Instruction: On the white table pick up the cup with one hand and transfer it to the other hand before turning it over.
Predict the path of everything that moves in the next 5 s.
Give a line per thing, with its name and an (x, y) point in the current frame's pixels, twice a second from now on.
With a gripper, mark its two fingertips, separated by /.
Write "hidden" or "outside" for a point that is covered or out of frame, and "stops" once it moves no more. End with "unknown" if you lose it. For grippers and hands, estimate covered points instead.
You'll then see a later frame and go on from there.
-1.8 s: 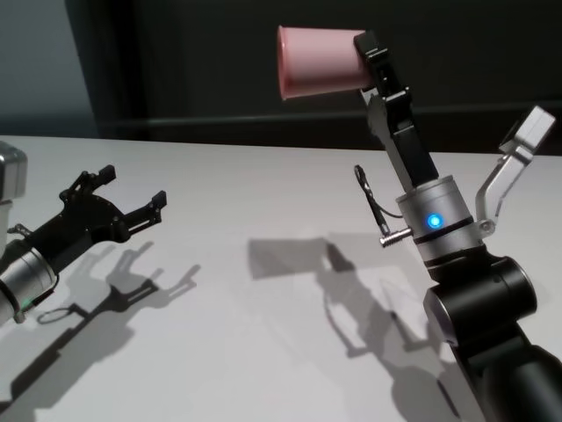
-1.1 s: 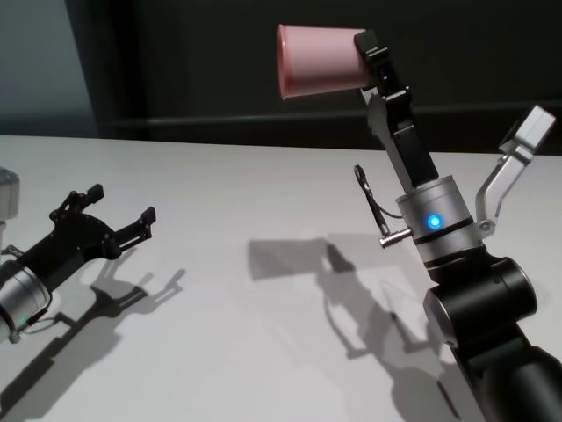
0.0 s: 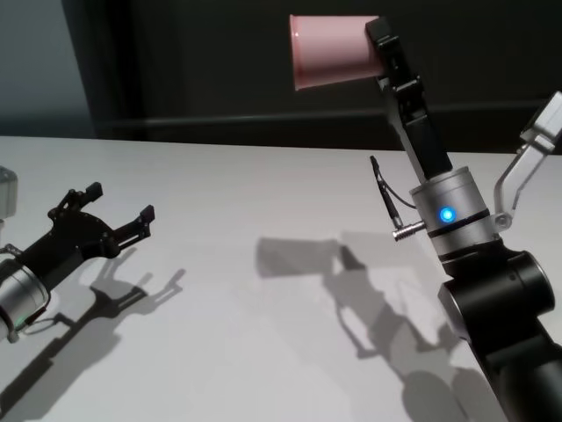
pink plastic cup: (336, 50) (328, 57) (309, 99) (308, 135) (308, 170) (313, 205) (317, 226) (321, 239) (324, 249) (323, 254) (319, 255)
robot's right gripper: (372, 25)/(370, 47) (360, 26)/(371, 44) (324, 60)/(349, 66) (304, 107)/(335, 100) (302, 144)/(333, 132) (302, 177)/(333, 164) (301, 205)/(331, 188) (301, 220)/(330, 200) (303, 230)/(331, 210) (302, 237)/(330, 217) (300, 240)/(328, 221)

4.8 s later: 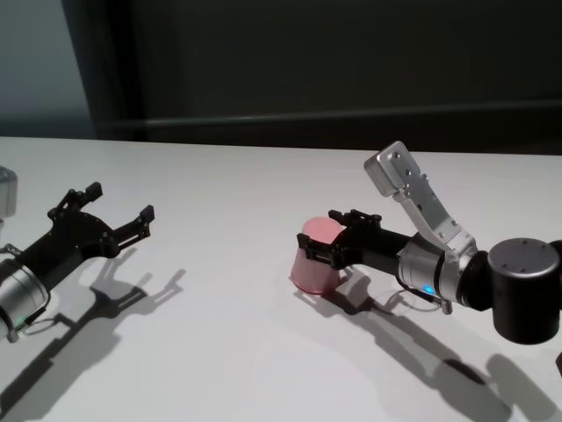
robot's right gripper: (301, 239)/(329, 219) (299, 242)/(329, 221) (296, 245)/(333, 220) (295, 243)/(334, 217) (293, 220)/(333, 194) (307, 177)/(351, 153) (350, 159)/(399, 139) (379, 169)/(430, 152) (397, 181)/(448, 167) (406, 188)/(459, 176) (406, 189)/(459, 176)

